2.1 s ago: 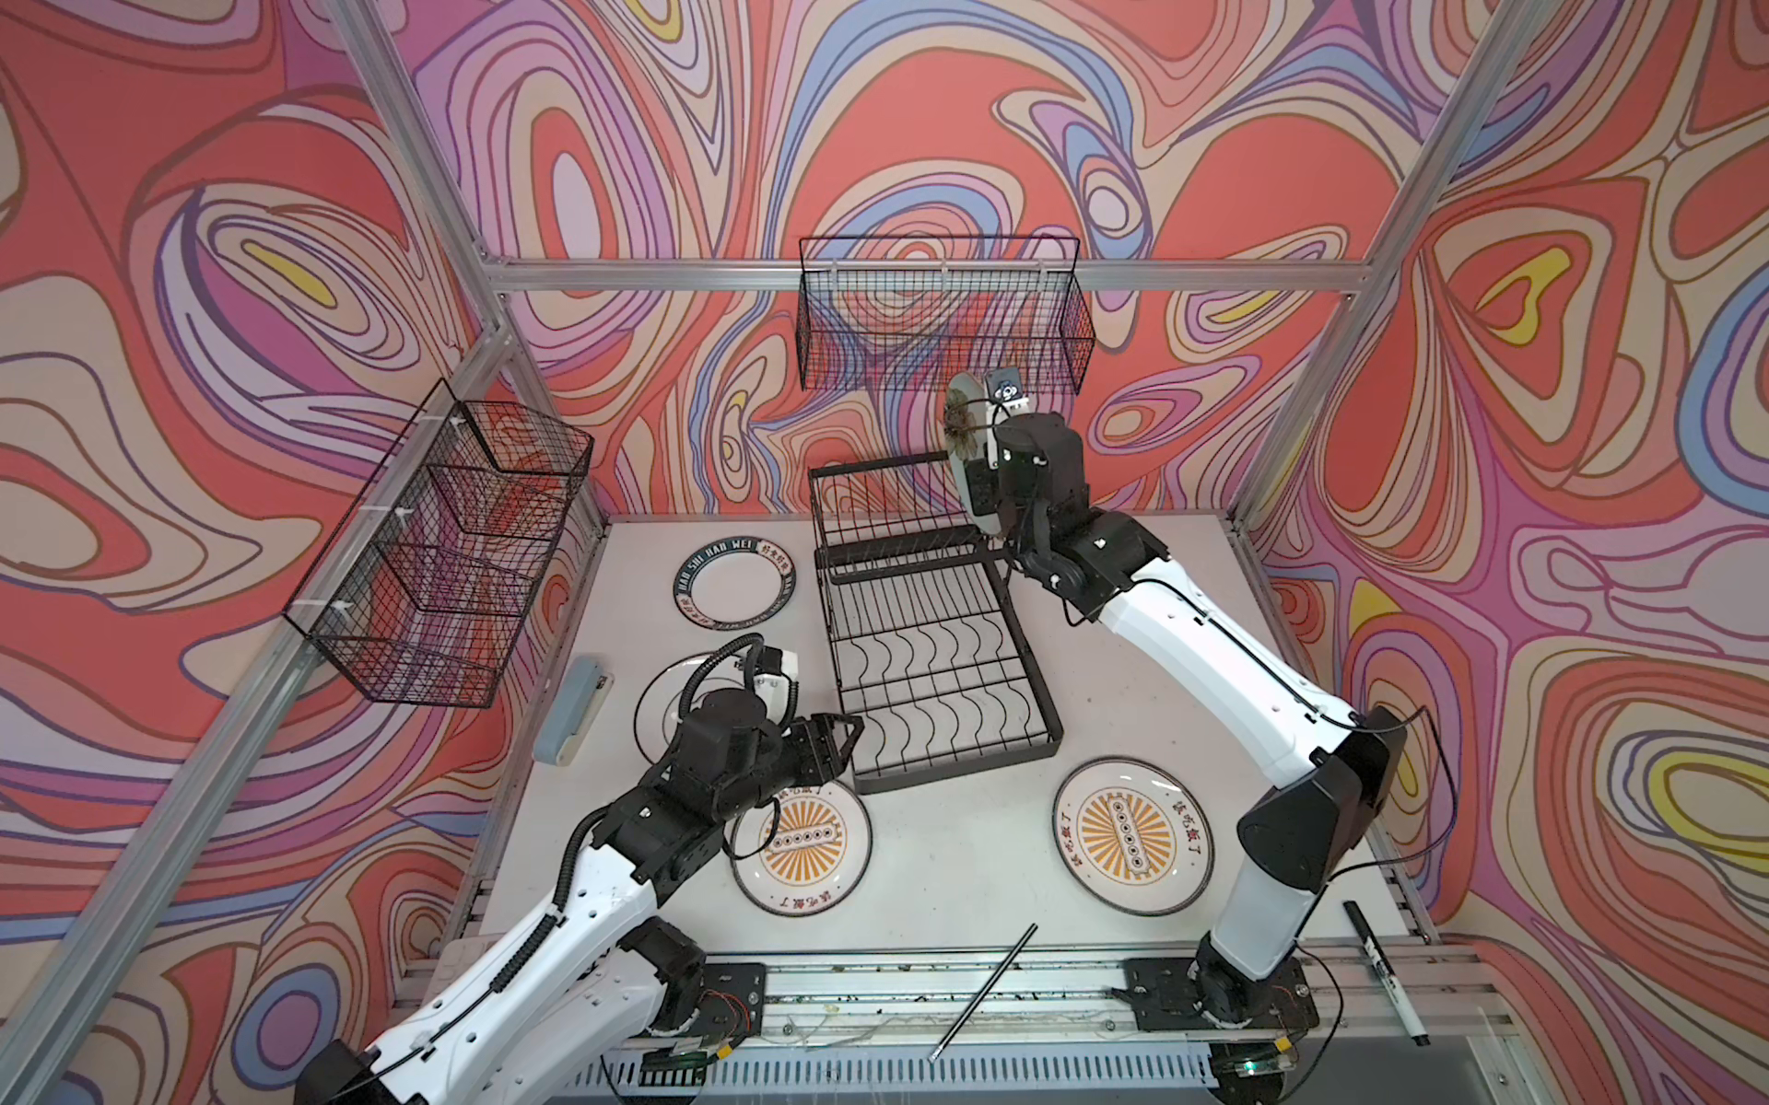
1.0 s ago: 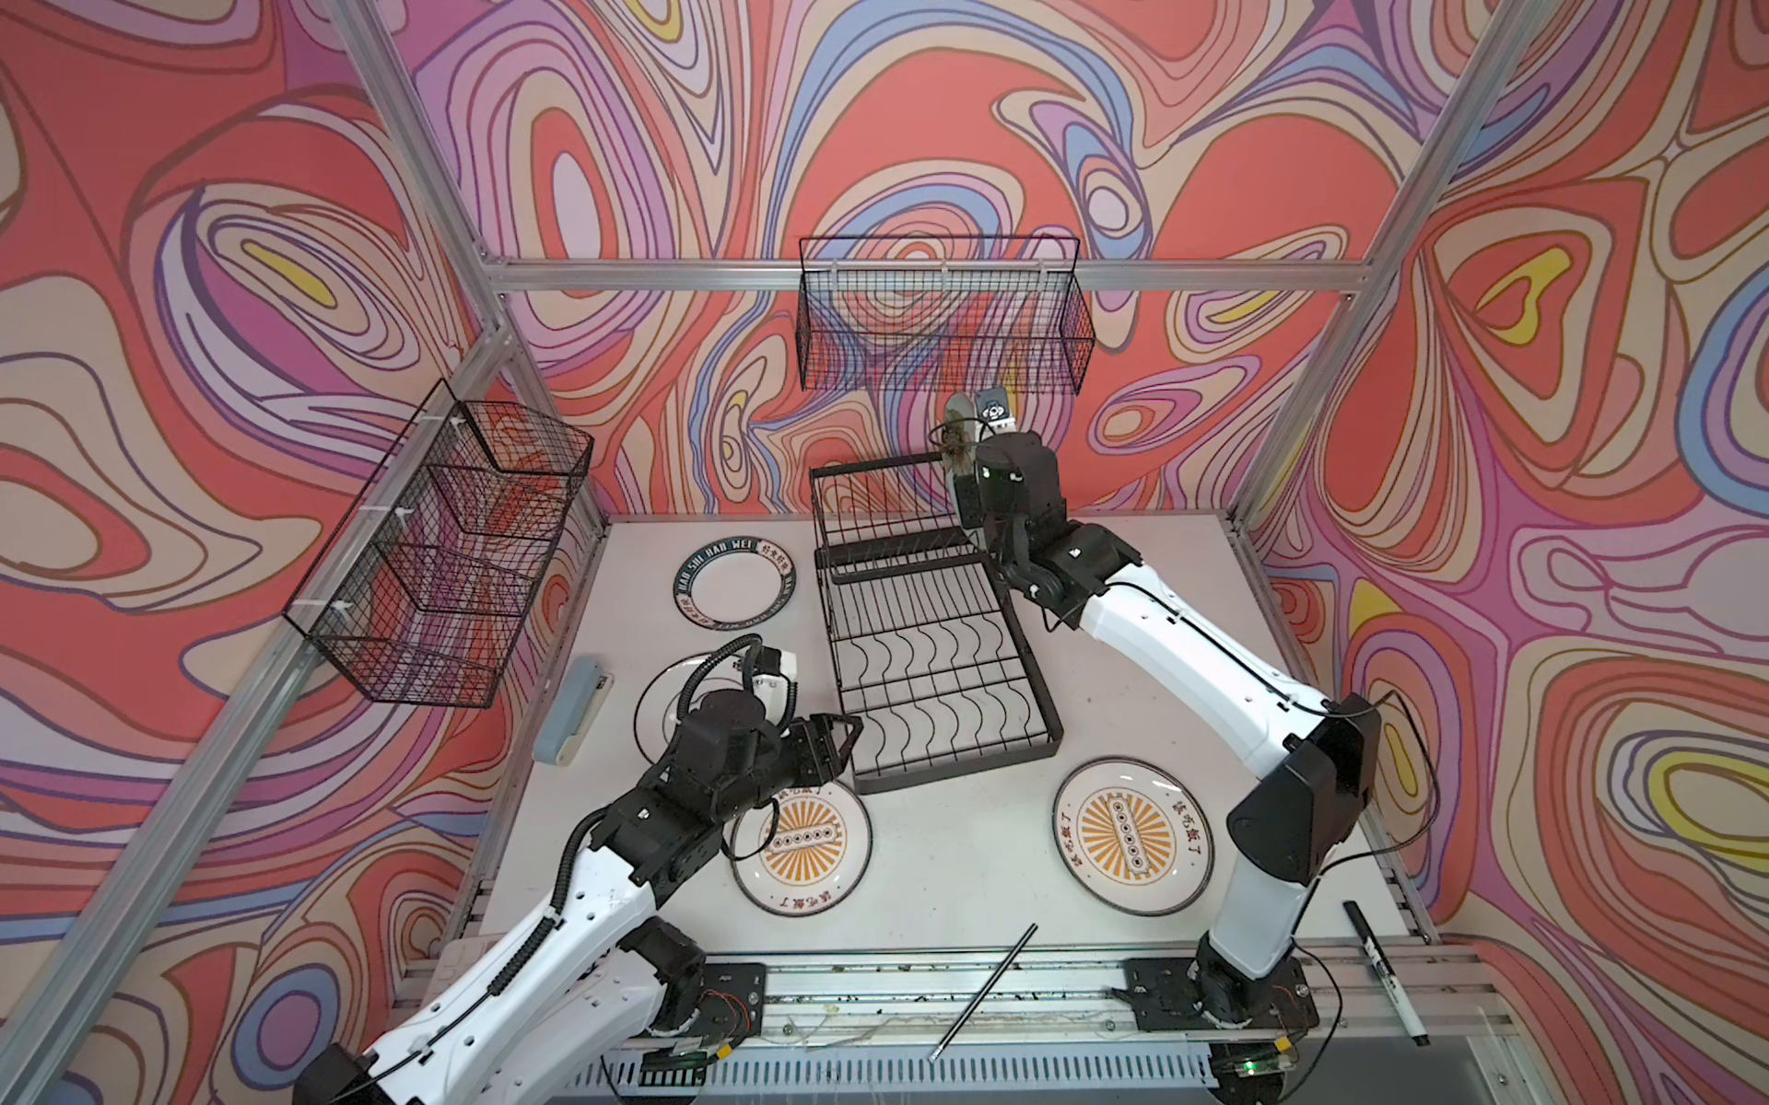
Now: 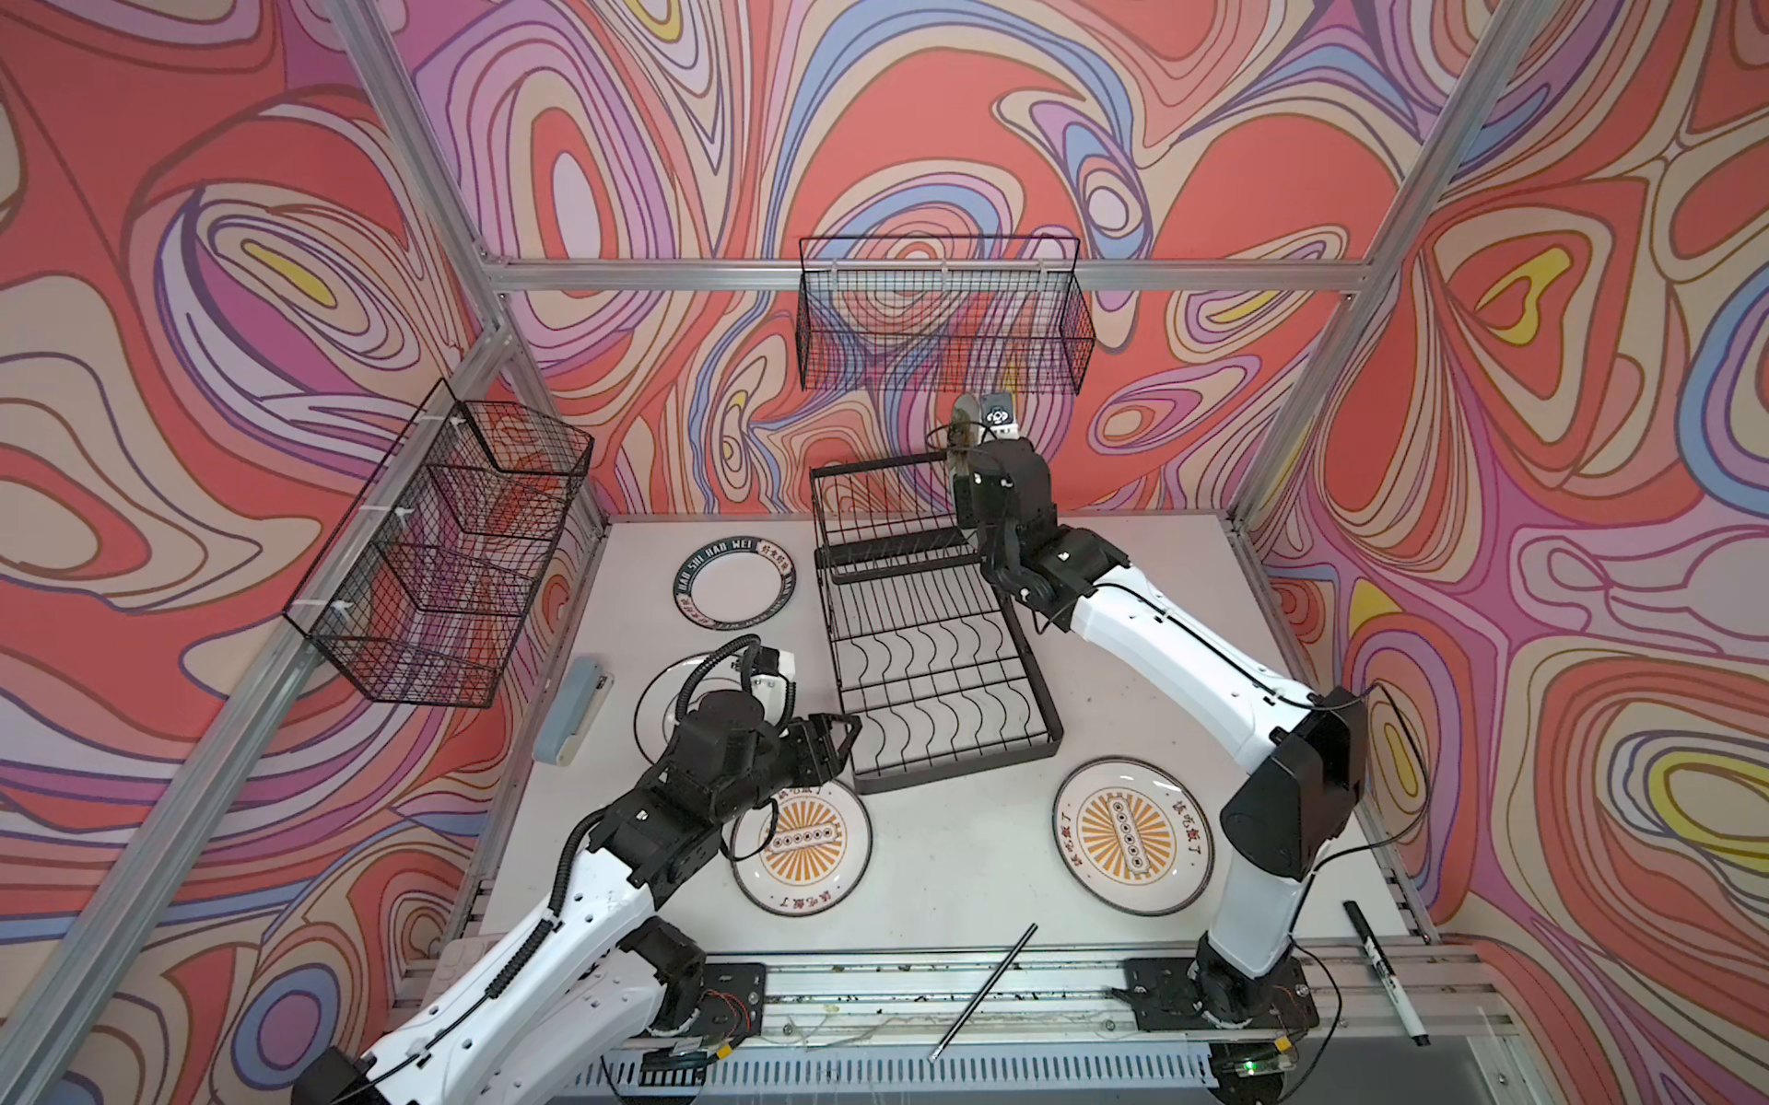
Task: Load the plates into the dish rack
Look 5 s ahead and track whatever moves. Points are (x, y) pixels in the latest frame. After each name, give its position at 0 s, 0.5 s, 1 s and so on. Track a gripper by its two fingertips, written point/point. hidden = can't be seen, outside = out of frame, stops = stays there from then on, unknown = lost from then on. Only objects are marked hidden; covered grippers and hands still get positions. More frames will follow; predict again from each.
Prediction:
robot's right gripper: (996, 457)/(1003, 457) (990, 462)/(997, 461) (988, 461)/(998, 460) (977, 456)/(1009, 453) (994, 436)/(1041, 434) (1012, 482)/(1070, 477) (1044, 551)/(1105, 549) (1087, 628)/(1147, 639) (1115, 694)/(1169, 718) (1104, 726)/(1148, 753) (1096, 729)/(1136, 757)

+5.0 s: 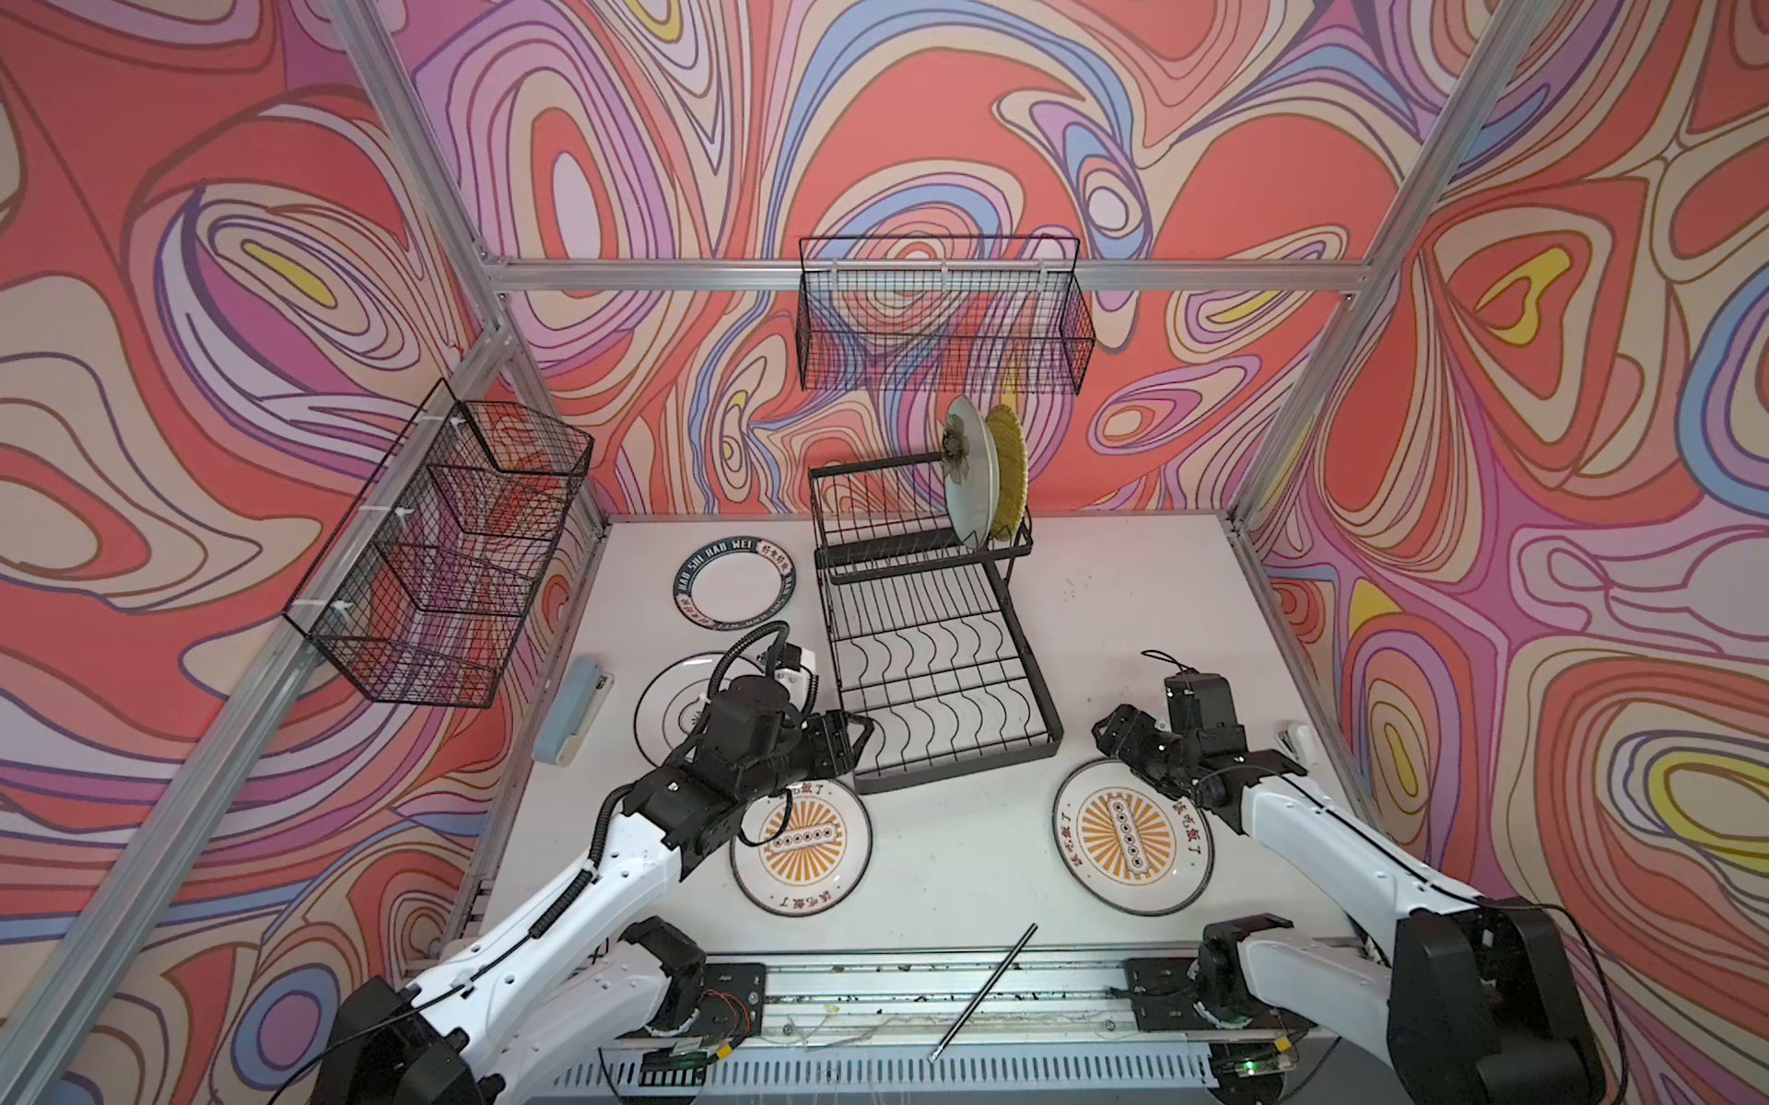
white plate with orange sunburst: (1131, 834) (1139, 832) (1139, 829) (1137, 800) (1132, 756) (1127, 704) (1125, 687) (1123, 670) stops
robot's right gripper: (1096, 729)/(1136, 757) (1094, 729)/(1132, 756) (1093, 734)/(1131, 761) (1091, 724)/(1128, 751) (1093, 685)/(1127, 712) (1082, 628)/(1114, 651) (1078, 597)/(1106, 618) (1140, 600)/(1168, 626) (1183, 644)/(1207, 675) (1173, 660)/(1194, 689) (1168, 669)/(1185, 694)

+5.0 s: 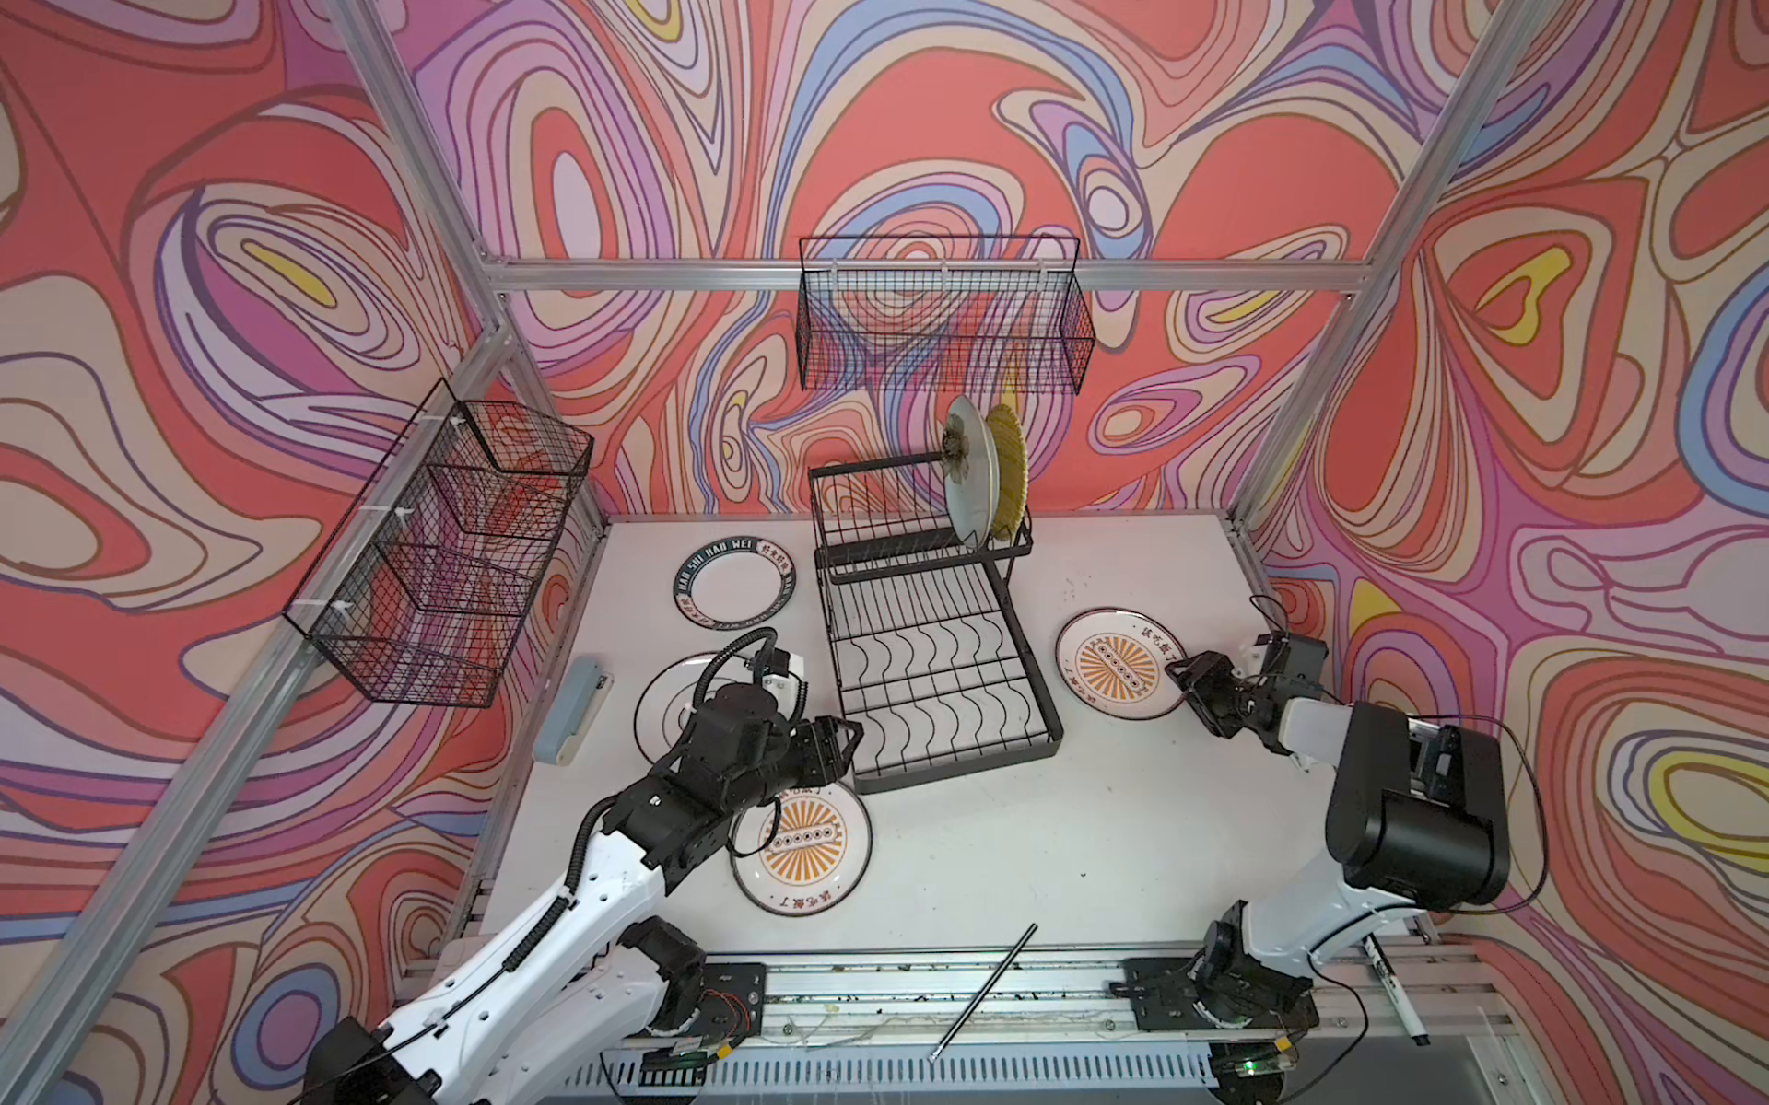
white plate with orange sunburst: (1122, 663) (1122, 663) (1120, 662) (1117, 658) (1121, 653) (1127, 645) (1126, 635) (1115, 643) (1082, 664) (1048, 676) (1021, 684)
robot's left gripper: (831, 733)/(862, 730) (831, 735)/(862, 731) (831, 735)/(862, 731) (831, 734)/(862, 731) (831, 733)/(862, 730) (831, 733)/(862, 730) (834, 732)/(864, 728) (843, 731)/(873, 726) (862, 731)/(890, 725) (870, 727)/(897, 722) (878, 721)/(904, 716)
robot's right gripper: (1168, 669)/(1185, 694) (1164, 670)/(1178, 691) (1162, 675)/(1171, 690) (1165, 684)/(1167, 686) (1172, 682)/(1172, 683) (1183, 669)/(1183, 669) (1185, 655)/(1185, 655) (1172, 665)/(1172, 666) (1142, 683)/(1142, 684) (1105, 688)/(1105, 688) (1081, 690)/(1081, 690)

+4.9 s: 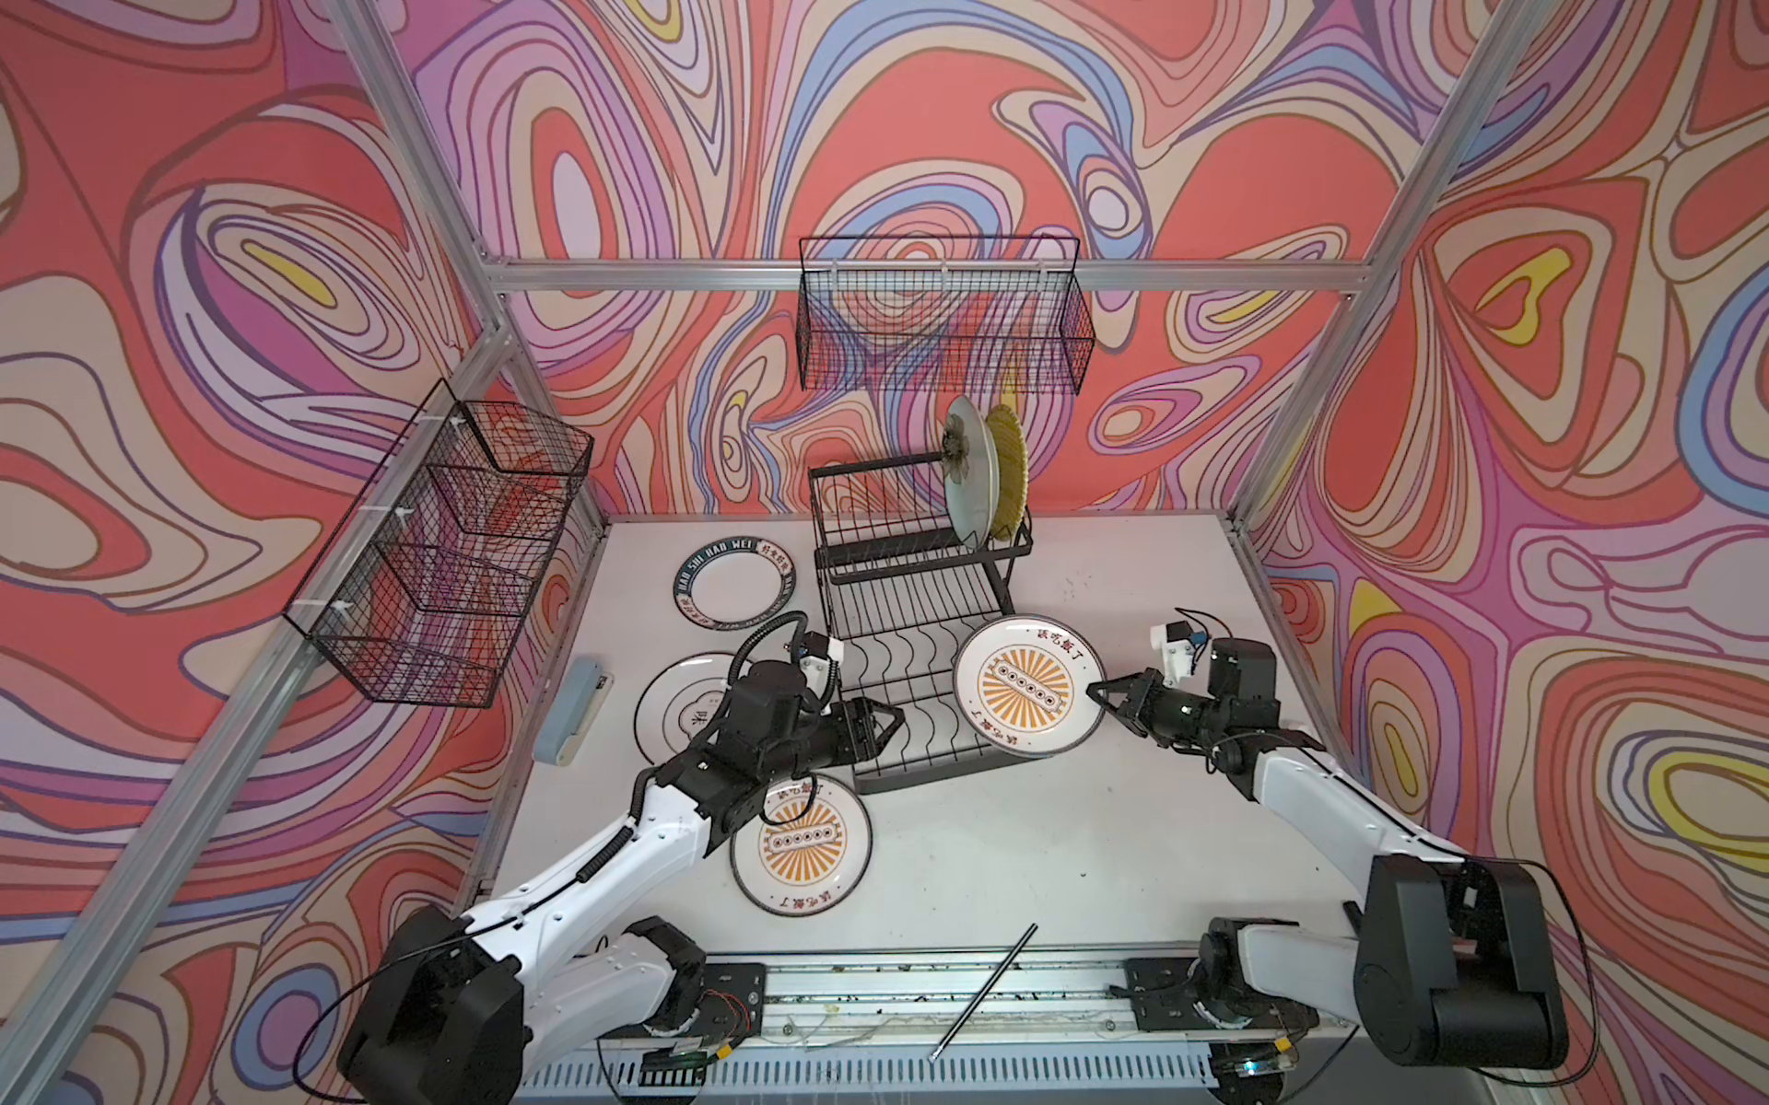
white plate with orange sunburst: (1028, 682) (996, 690) (971, 701) (953, 708) (948, 710) (948, 713) (951, 721) (951, 721) (943, 718) (940, 716) (960, 689)
robot's right gripper: (1088, 690)/(1088, 690) (1053, 684)/(1053, 684) (1026, 688)/(1026, 688) (1010, 690)/(1010, 690) (1007, 688)/(1007, 688) (1001, 690)/(1005, 690) (993, 702)/(1001, 702) (982, 711)/(988, 711) (979, 705)/(980, 705) (978, 701)/(979, 701) (1003, 679)/(1004, 679)

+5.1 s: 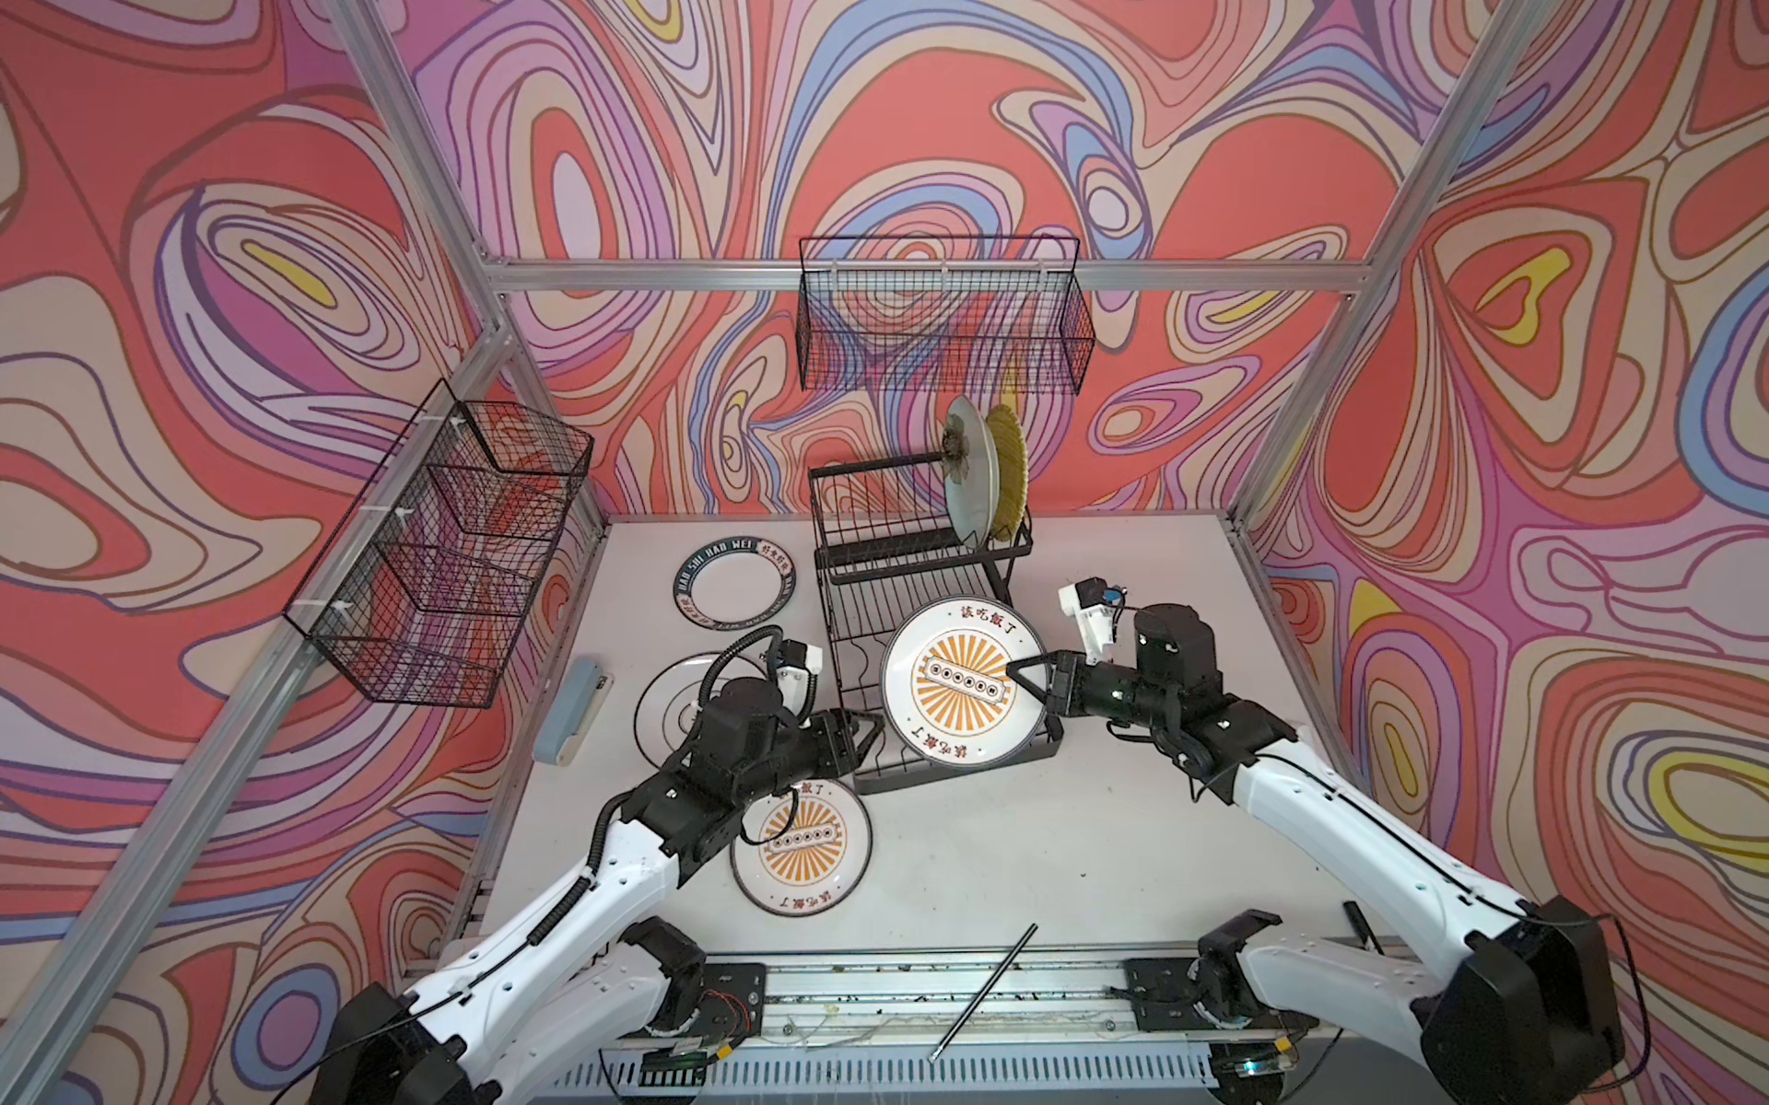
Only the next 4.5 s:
white plate with orange sunburst: (965, 682) (987, 630) (995, 577) (992, 541) (956, 517) (938, 501) (937, 478) stops
robot's right gripper: (1008, 668)/(1009, 668) (1034, 619)/(1035, 619) (1046, 571)/(1047, 571) (1044, 538)/(1045, 538) (1005, 514)/(1007, 514) (982, 499)/(984, 499) (977, 480)/(980, 480) (960, 465)/(962, 465) (957, 463)/(958, 463) (976, 456)/(977, 456)

